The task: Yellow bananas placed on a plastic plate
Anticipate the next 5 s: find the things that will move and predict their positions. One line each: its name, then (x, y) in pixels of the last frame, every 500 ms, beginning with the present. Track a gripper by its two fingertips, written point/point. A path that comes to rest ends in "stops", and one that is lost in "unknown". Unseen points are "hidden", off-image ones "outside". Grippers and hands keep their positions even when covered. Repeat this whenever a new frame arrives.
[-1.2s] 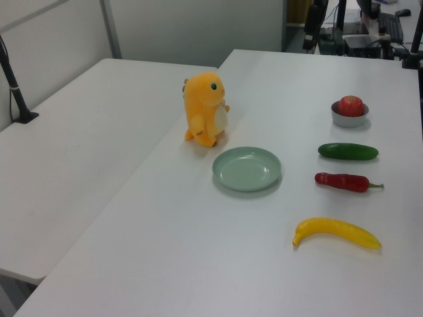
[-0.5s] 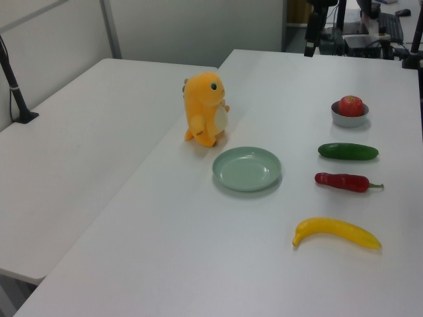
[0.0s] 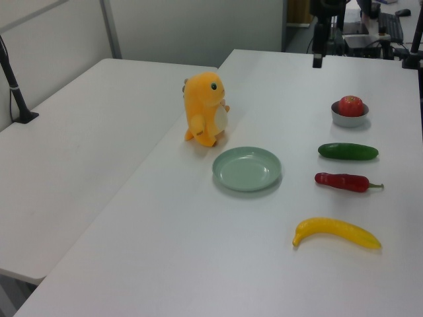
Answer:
yellow banana: (336, 229) (336, 229) (336, 229) (336, 229) (336, 229) (337, 229) (338, 228) (338, 225) (314, 190) (284, 147) (262, 132)
gripper: (321, 57)/(316, 68) (335, 77)/(334, 88) (349, 110)/(354, 125) (361, 153)/(371, 172) (345, 191)/(351, 214) (337, 210)/(340, 233) (338, 224)/(339, 232) (337, 224)/(338, 231) (318, 195)/(318, 202) (284, 133)/(281, 137) (262, 129)/(260, 134)

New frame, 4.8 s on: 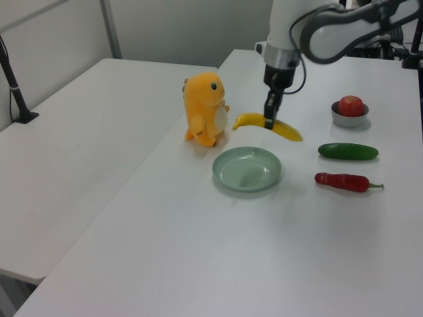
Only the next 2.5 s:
yellow banana: (268, 125) (251, 144) (246, 150) (248, 155) (248, 159) (248, 159)
gripper: (271, 124)/(269, 128) (254, 143)/(251, 148) (249, 149)/(246, 154) (251, 139)/(243, 154) (260, 104)/(252, 118) (307, 57)/(297, 67)

